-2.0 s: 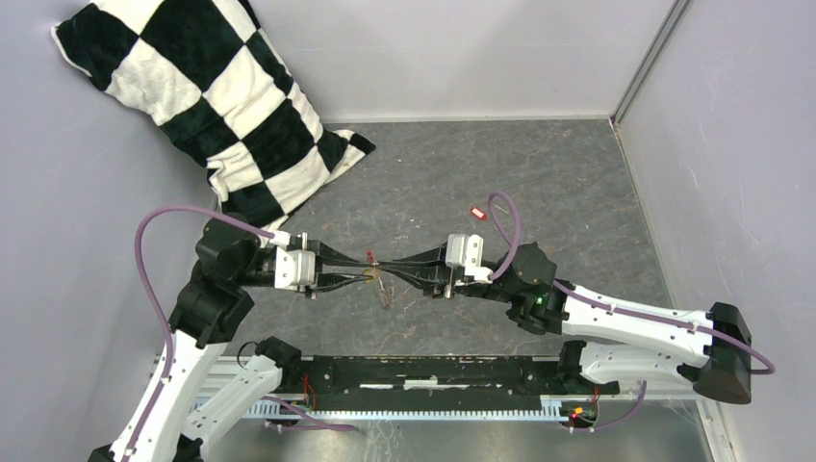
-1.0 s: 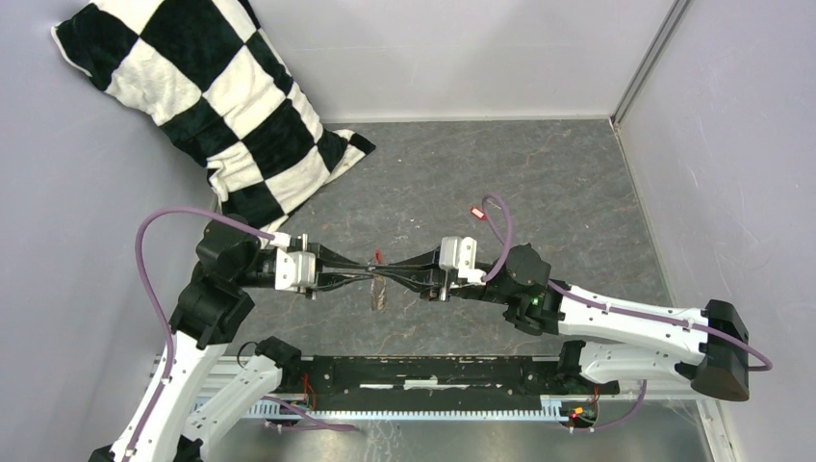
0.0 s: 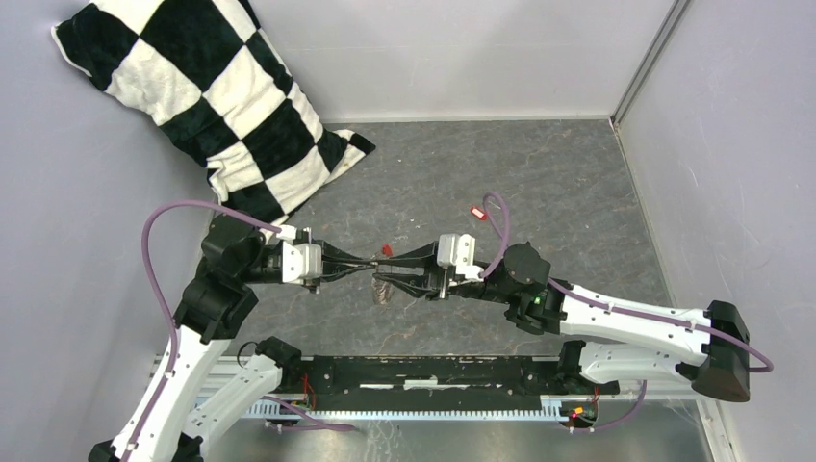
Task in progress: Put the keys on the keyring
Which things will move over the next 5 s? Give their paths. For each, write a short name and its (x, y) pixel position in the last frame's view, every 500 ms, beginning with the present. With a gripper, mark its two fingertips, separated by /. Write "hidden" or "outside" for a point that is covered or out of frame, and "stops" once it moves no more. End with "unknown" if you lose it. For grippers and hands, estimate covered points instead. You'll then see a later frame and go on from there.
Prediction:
key with red tag: (385, 254) (385, 259) (383, 265) (380, 269) stops
robot's left gripper: (375, 263)/(375, 263) (376, 266)/(376, 266) (376, 272)/(376, 272) (372, 278)/(372, 278) stops
robot's right gripper: (373, 274)/(374, 263) (381, 275)/(393, 236) (420, 212)/(449, 187) (472, 190)/(503, 184) (463, 201)/(481, 197) (462, 210)/(480, 207) (461, 204)/(479, 202) (463, 207)/(479, 205) (452, 207)/(457, 206) (424, 233)/(428, 231) (415, 249)/(425, 241)

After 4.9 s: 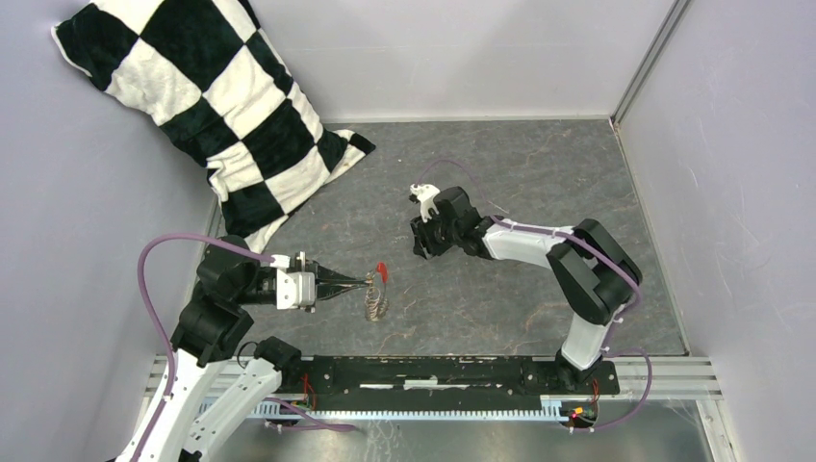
robot's right gripper: (415, 250)/(424, 243) (430, 226)/(459, 208) (433, 245)/(459, 232) (407, 259)/(424, 245) (412, 252)/(421, 244) (420, 249)/(420, 249) (414, 238)/(414, 238) (414, 245)/(422, 234) (406, 247)/(416, 236) (414, 244)/(417, 241) (417, 240)/(417, 240)

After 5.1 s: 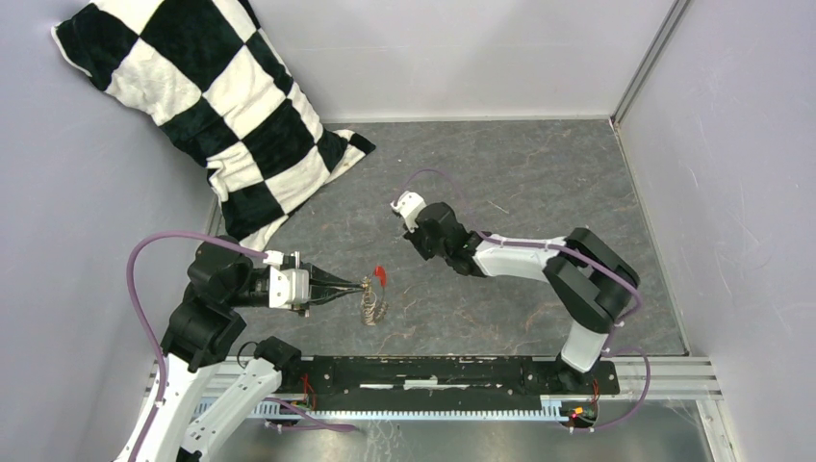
key with red white-label tag: hidden (445, 254) (444, 276) (414, 291) stops
robot's right gripper: (417, 238)/(417, 238) (416, 249)/(416, 249) (412, 289)/(412, 289) (413, 284)/(414, 282) (415, 277)/(422, 267) (416, 291)/(425, 276) (416, 298)/(421, 285) (409, 295)/(413, 283) (407, 295)/(410, 285) (407, 291)/(407, 290) (404, 285)/(404, 285)

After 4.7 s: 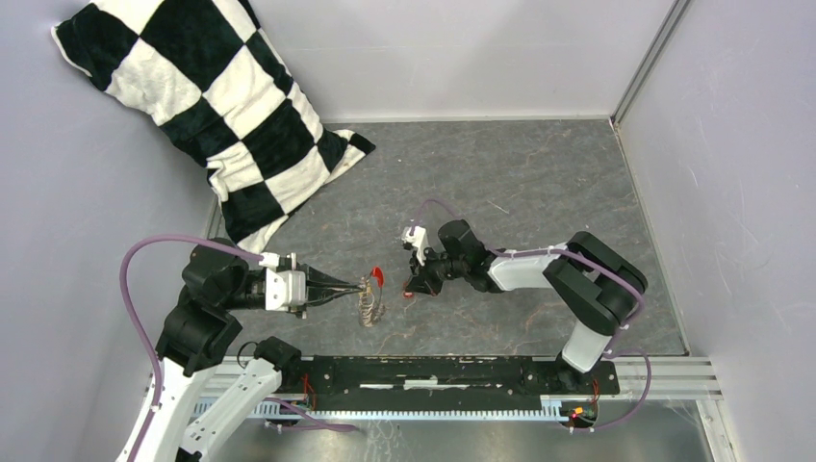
metal keyring: (370, 302) (373, 306) (376, 310) (379, 313) (375, 315) (376, 314) (375, 314) (375, 315) (377, 317) (376, 323) (373, 325)
key with red tag: (377, 276) (383, 281) (389, 285) (394, 290) (390, 291) (393, 288) (394, 288) (391, 293) (391, 297) (388, 301) (384, 302)
key with red white-label tag: (411, 292) (410, 286) (409, 280) (406, 268) (405, 285) (400, 299) (391, 305) (388, 301) (400, 295) (409, 292) (408, 288)
robot's left gripper: (363, 287)/(363, 287) (362, 288)/(362, 288) (369, 296)/(369, 296) (374, 299)/(374, 299) (369, 298)/(369, 298) (369, 298)/(369, 298) (371, 297)/(371, 297) (371, 298)/(371, 298) (370, 306)/(370, 306) stops
robot's right gripper: (405, 289)/(405, 289) (410, 289)/(410, 289) (413, 267)/(413, 267) (408, 265)/(408, 265) (403, 280)/(403, 280) (401, 292)/(401, 292) (393, 300)/(393, 300) (383, 297)/(383, 297) (398, 270)/(398, 270) (435, 288)/(438, 275) (420, 288)/(430, 264)

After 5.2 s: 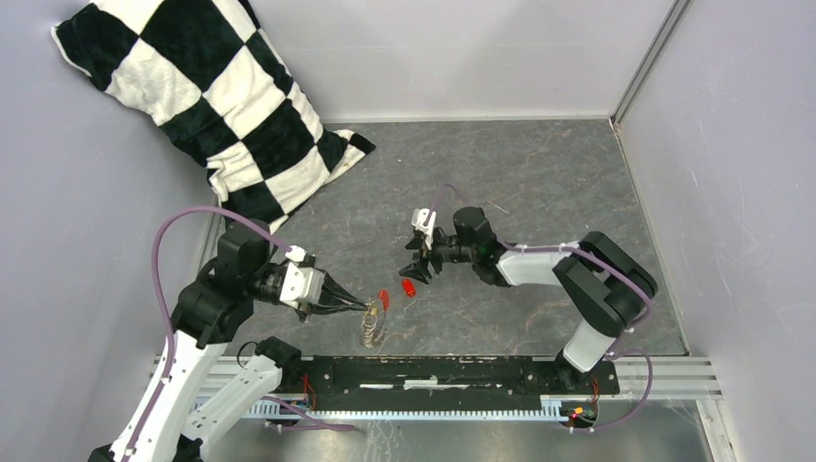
key with red white-label tag: (408, 288) (408, 288) (408, 288) (408, 288) (408, 288) (408, 288) (408, 288) (404, 278) (399, 266) (392, 280) (384, 291)
robot's right gripper: (401, 272)/(406, 248) (404, 278)/(402, 258) (406, 279)/(402, 264) (406, 283)/(402, 271) (404, 284)/(402, 276) (404, 284)/(402, 277) (403, 281)/(402, 277) (405, 266)/(405, 266) (405, 260)/(405, 260) (395, 282)/(395, 282) (384, 308)/(384, 308)

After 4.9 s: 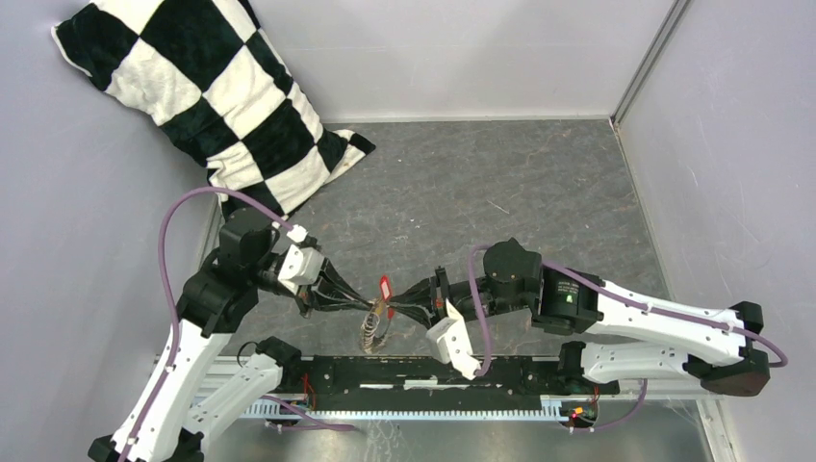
key with red white-label tag: (385, 290) (380, 294) (380, 296) (370, 296) (369, 299) (369, 299) (369, 300) (370, 302) (370, 304) (371, 298) (369, 293)
robot's right gripper: (387, 305)/(387, 305) (383, 308)/(383, 308) (377, 310)/(377, 310) (375, 311)/(375, 311) (376, 313)/(376, 313) (375, 315)/(375, 315) (370, 315)/(370, 315) (365, 319)/(365, 319) (361, 319)/(361, 319) (357, 314)/(357, 314) (354, 305)/(348, 291)

